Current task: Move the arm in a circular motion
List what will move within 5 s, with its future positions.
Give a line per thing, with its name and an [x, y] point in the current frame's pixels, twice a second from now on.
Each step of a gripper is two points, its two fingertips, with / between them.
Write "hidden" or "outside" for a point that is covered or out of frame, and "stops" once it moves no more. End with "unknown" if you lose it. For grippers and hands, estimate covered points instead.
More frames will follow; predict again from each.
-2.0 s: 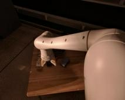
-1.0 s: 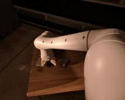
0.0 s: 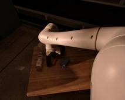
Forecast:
robot's right gripper: [48, 54]/[60, 53] [57, 49]/[69, 49] [54, 41]/[65, 39] [38, 44]/[49, 40] [35, 57]/[46, 51] [51, 56]/[62, 54] [58, 47]/[69, 46] [45, 43]/[55, 41] [33, 52]/[44, 49] [40, 59]/[51, 56] [56, 55]/[67, 54]

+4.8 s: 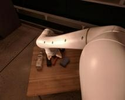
robot's right gripper: [50, 58]/[62, 56] [58, 49]/[69, 48] [46, 45]/[56, 42] [33, 52]/[44, 48] [36, 60]/[47, 55] [52, 59]/[63, 56] [59, 50]/[69, 49] [49, 43]/[60, 41] [38, 51]/[47, 45] [43, 59]/[54, 54] [55, 52]/[67, 53]

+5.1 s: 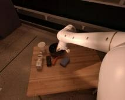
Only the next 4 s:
robot's right gripper: [57, 51]/[68, 52] [60, 43]/[70, 43] [41, 48]/[52, 44] [31, 55]/[42, 50] [39, 61]/[50, 57] [55, 58]/[66, 56] [59, 49]/[70, 48] [43, 49]/[53, 46] [34, 57]/[45, 53]

